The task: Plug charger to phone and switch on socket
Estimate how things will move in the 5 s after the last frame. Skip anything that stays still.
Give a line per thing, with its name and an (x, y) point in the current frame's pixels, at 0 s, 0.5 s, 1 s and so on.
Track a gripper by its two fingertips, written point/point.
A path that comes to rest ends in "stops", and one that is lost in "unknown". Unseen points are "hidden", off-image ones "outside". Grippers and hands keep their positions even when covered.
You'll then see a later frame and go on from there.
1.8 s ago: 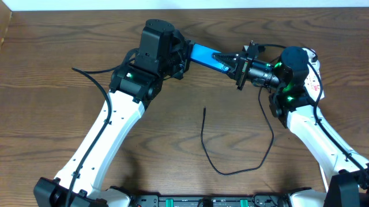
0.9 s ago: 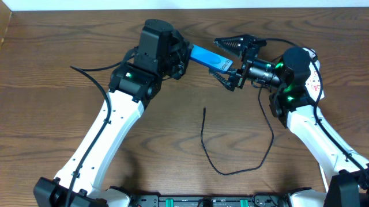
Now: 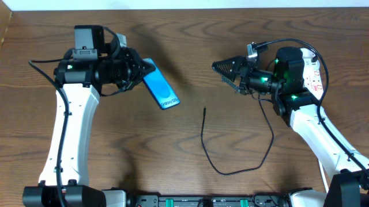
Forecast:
blue-screen smartphone: (160, 84) (158, 97) (159, 102) (159, 103) (159, 103) (159, 103) (160, 100) (163, 88) (167, 76) (166, 57) (163, 48)
black charging cable: (253, 120) (253, 120) (253, 120) (253, 120) (253, 120) (253, 119) (253, 118) (250, 115) (248, 112) (247, 105) (245, 101)
robot's left gripper: (153, 69)/(154, 68) (154, 81)/(155, 80) (158, 85)/(159, 84) (158, 86)/(159, 86) (158, 86)/(159, 86) (158, 86)/(159, 86) (158, 86)/(159, 86) (159, 83)/(160, 83) (167, 55)/(167, 55) (166, 33)/(166, 33) (162, 29)/(162, 28)
robot's right gripper: (214, 65)/(222, 76) (218, 64)/(239, 76) (202, 89)/(228, 95) (194, 111)/(219, 114) (196, 117)/(216, 117) (201, 116)/(218, 117) (208, 114)/(209, 114) (190, 118)/(190, 118) (191, 100)/(191, 100) (191, 83)/(191, 83) (184, 79)/(184, 79)

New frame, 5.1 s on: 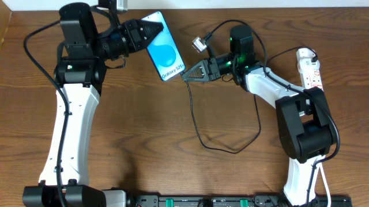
blue-screen smartphone: (163, 47) (159, 30) (144, 30) (142, 36) (142, 29) (144, 34) stops
black charging cable: (244, 100) (242, 96) (242, 95) (239, 96) (237, 98) (235, 96) (234, 94) stops
robot's left gripper: (160, 24)/(161, 24) (153, 6)/(153, 6) (127, 5)/(127, 4) (137, 19)/(138, 18) (137, 10)/(137, 10) (141, 15)/(141, 14) stops
robot's right gripper: (183, 77)/(183, 77) (181, 72)/(181, 72) (182, 71)/(182, 71) (175, 77)/(175, 77) (169, 82)/(169, 82) (165, 80)/(165, 80) (164, 76)/(164, 76) stops

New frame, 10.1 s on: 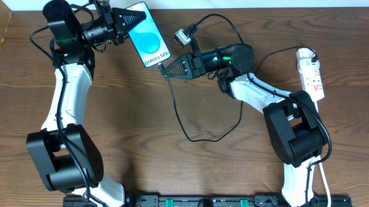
blue-screen smartphone: (146, 35) (146, 35) (150, 40) (147, 41) (147, 41) (147, 41) (160, 55) (177, 72) (191, 93) (198, 109) (200, 116)
black charging cable: (234, 93) (233, 93) (233, 95) (232, 96) (232, 96) (232, 96) (235, 102) (240, 110) (246, 120) (252, 128) (254, 129)
robot's left gripper: (145, 16)/(145, 15) (145, 16)/(145, 16) (151, 20)/(150, 20) (147, 22)/(147, 22) (147, 22)/(147, 22) (147, 22)/(147, 22) (148, 25)/(148, 24) (173, 46)/(173, 45) (191, 84)/(192, 84) (202, 102)/(203, 102) (200, 104)/(206, 102)
robot's right gripper: (164, 74)/(164, 74) (163, 74)/(163, 74) (164, 68)/(161, 73) (190, 46)/(189, 56) (190, 47)/(191, 59) (193, 52)/(201, 68) (203, 65)/(218, 81) (218, 52)/(238, 65) (221, 49)/(243, 61) (222, 53)/(245, 64) (223, 54)/(246, 64)

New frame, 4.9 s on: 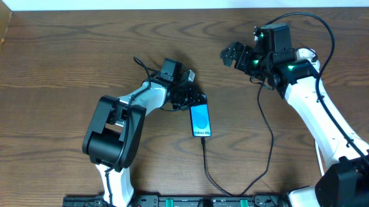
robot's left gripper: (200, 104)/(206, 102) (199, 104)/(211, 100) (193, 105)/(210, 98) (189, 103)/(207, 97) (166, 101)/(184, 92) (131, 96)/(155, 90) (113, 100)/(142, 95) stops
robot's right gripper: (223, 53)/(245, 64) (223, 54)/(246, 65) (223, 54)/(246, 65) (223, 55)/(246, 66) (225, 57)/(248, 68) (225, 59)/(249, 70) (226, 62)/(250, 73) (223, 65)/(247, 69) (264, 50)/(287, 56) (280, 48)/(303, 51) (311, 56)/(338, 59)

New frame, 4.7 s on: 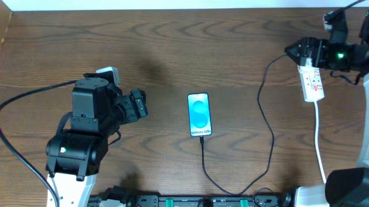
robot's right gripper: (287, 50)/(311, 54) (317, 58)/(343, 61) (309, 64)/(331, 69) (310, 61)/(332, 65) (304, 63)/(325, 67) (300, 64)/(321, 66) (298, 67)/(319, 70) (296, 71)/(316, 74) (312, 71)/(336, 78) (338, 56)/(366, 66) (340, 46)/(368, 56)

